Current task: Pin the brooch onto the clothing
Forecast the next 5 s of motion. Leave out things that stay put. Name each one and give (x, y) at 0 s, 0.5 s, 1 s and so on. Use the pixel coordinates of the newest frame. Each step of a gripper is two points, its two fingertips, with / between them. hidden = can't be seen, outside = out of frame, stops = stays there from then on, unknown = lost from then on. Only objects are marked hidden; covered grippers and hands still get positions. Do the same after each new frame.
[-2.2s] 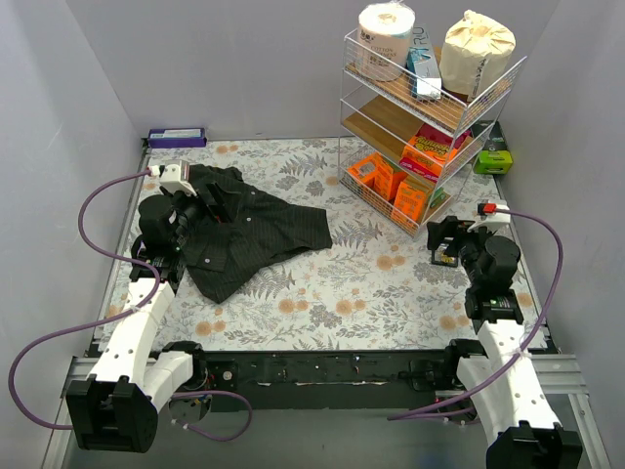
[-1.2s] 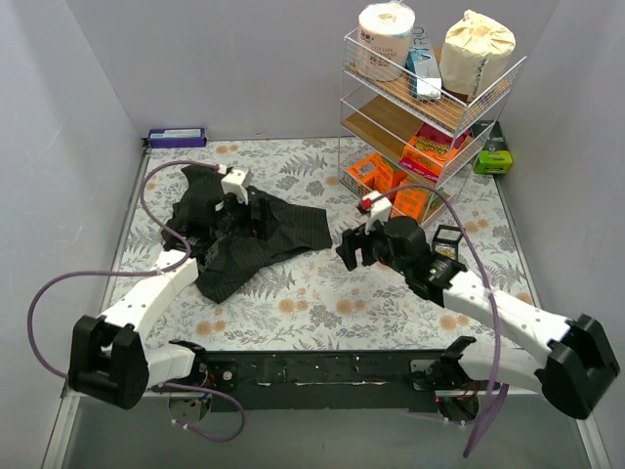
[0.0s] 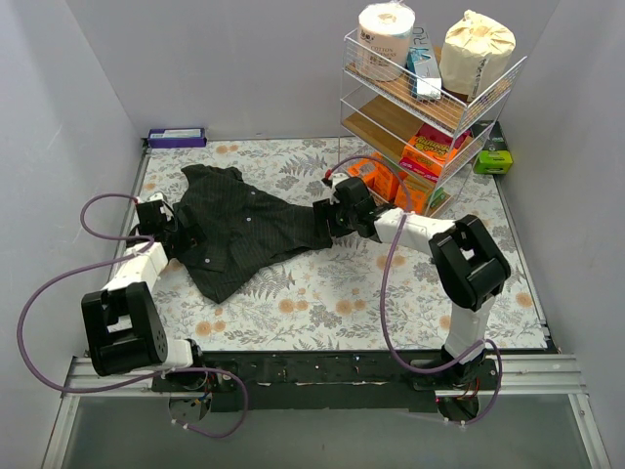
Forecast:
dark pinstriped shirt: (237, 231) (237, 231) (237, 231) (237, 231) (245, 230) (255, 228) (241, 203) (213, 165) (205, 148) (191, 169) (240, 235)
left gripper: (186, 252)/(204, 239) (190, 247)/(205, 235) (195, 240)/(204, 233) (196, 235)/(201, 232) (184, 225)/(188, 222) (171, 213)/(174, 210) (148, 171)/(151, 167) (125, 124)/(128, 118) outside outside (215, 112)/(217, 99)
right gripper: (323, 236)/(314, 208) (314, 244)/(308, 214) (312, 241)/(306, 211) (315, 235)/(310, 216) (339, 250)/(336, 243) (366, 267)/(363, 260) (380, 251)/(378, 244) (392, 214)/(391, 206) (412, 180)/(410, 172) (414, 172)/(412, 163) (392, 230)/(389, 219)

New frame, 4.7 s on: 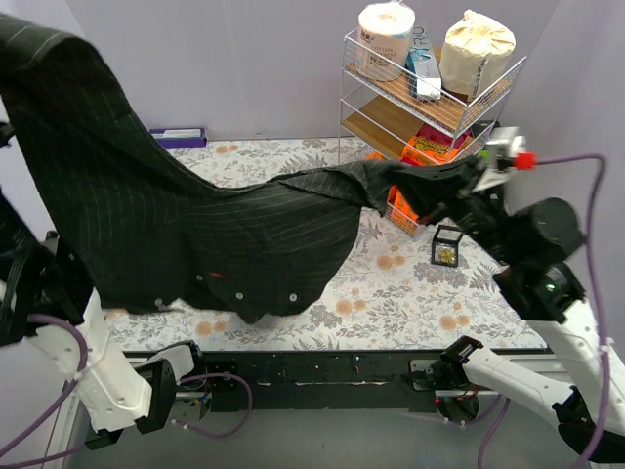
dark pinstriped shirt: (181, 205) (278, 254) (286, 269) (286, 269) (286, 269) (286, 268) (285, 267) (275, 238) (260, 167) (263, 197) (295, 274)
left gripper: outside (215, 112)/(217, 99) (237, 177)/(256, 170) (237, 245)/(259, 242) (235, 257)/(255, 254) (243, 259)/(255, 256) (239, 248)/(245, 245) (211, 179)/(214, 175) (149, 125)/(152, 120) (171, 86)/(175, 78) (212, 192)/(230, 187)
right gripper: (402, 188)/(399, 179) (386, 257)/(382, 245) (376, 287)/(375, 263) (372, 289)/(373, 263) (371, 289)/(371, 262) (370, 276)/(370, 259) (370, 269)/(369, 260) (378, 240)/(377, 233) (410, 203)/(408, 195) (384, 219)/(382, 211) (363, 275)/(356, 260)

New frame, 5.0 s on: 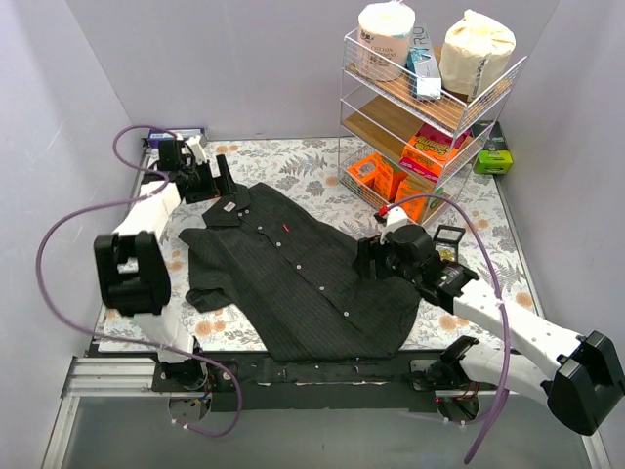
dark pinstriped shirt: (297, 278) (298, 279) (298, 279) (302, 272) (312, 261) (321, 258) (321, 258) (321, 258) (321, 258) (321, 258) (304, 258)
left gripper: (214, 198)/(233, 193) (205, 234)/(223, 227) (211, 242)/(221, 238) (228, 222)/(233, 220) (247, 193)/(256, 190) (242, 224)/(260, 216) (225, 266)/(244, 253) (209, 293)/(231, 266) (209, 295)/(224, 271) (216, 276)/(221, 270) (183, 227)/(186, 222)
right gripper: (362, 278)/(355, 263) (335, 318)/(325, 299) (304, 323)/(296, 306) (298, 310)/(292, 298) (322, 283)/(319, 277) (354, 266)/(352, 260) (356, 266)/(354, 260) (357, 266)/(355, 260) (358, 266)/(356, 260) (358, 266)/(356, 260) (352, 261)/(350, 255)

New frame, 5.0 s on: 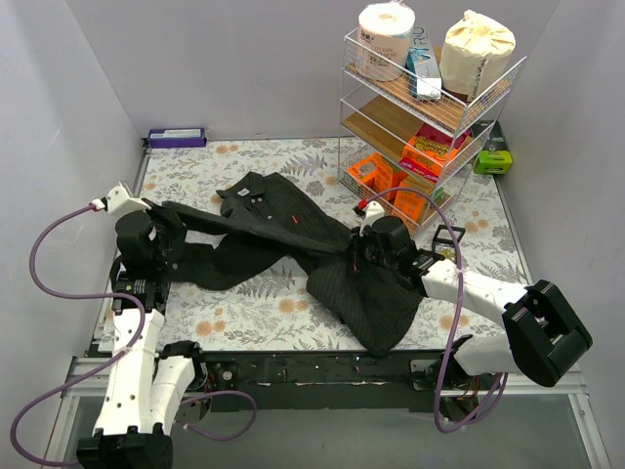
dark pinstriped shirt: (303, 258) (301, 261) (301, 268) (299, 271) (298, 273) (300, 273) (302, 273) (301, 272) (296, 273) (287, 274) (290, 274)
left gripper: (181, 224)/(184, 219) (182, 237)/(198, 221) (204, 230)/(221, 218) (220, 231)/(233, 222) (229, 232)/(238, 226) (229, 228)/(236, 223) (228, 224)/(234, 220) (224, 218)/(229, 215) (216, 220)/(224, 215) (215, 222)/(233, 212) (252, 224)/(273, 219)
right gripper: (352, 261)/(350, 255) (352, 266)/(350, 260) (307, 299)/(305, 293) (294, 305)/(288, 292) (298, 294)/(289, 275) (310, 270)/(302, 253) (321, 247)/(314, 231) (330, 228)/(326, 220) (317, 237)/(313, 228) (273, 290)/(264, 274) (325, 265)/(317, 245)

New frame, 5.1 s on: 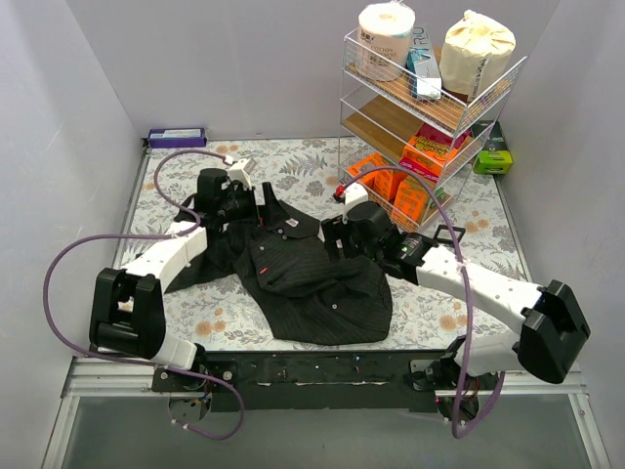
left gripper: (257, 224)/(278, 220) (283, 230)/(302, 231) (293, 238)/(312, 239) (302, 238)/(319, 241) (306, 231)/(315, 232) (289, 218)/(294, 218) (223, 217)/(226, 214) (192, 238)/(194, 235) (195, 235)/(198, 232) stops
right gripper: (333, 261)/(325, 240) (332, 266)/(322, 241) (351, 272)/(348, 266) (362, 282)/(359, 276) (366, 284)/(363, 278) (387, 276)/(385, 269) (412, 291)/(411, 283) (395, 315)/(393, 307) (362, 341)/(353, 310) (328, 290)/(322, 269) (295, 238)/(291, 229)

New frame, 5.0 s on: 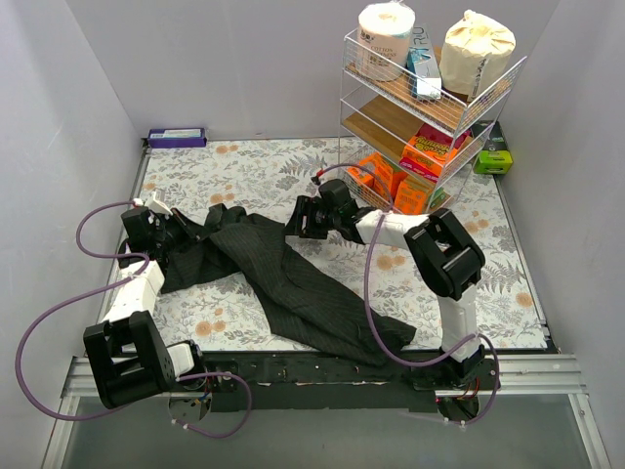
right gripper: (293, 235)/(289, 227) (289, 233)/(286, 226) (286, 229)/(284, 224) (290, 213)/(288, 206) (259, 267)/(250, 249) (276, 240)/(265, 227) (278, 227)/(269, 217) (274, 225)/(269, 218) (272, 221)/(269, 215) (271, 216)/(268, 209) (270, 211)/(266, 204)

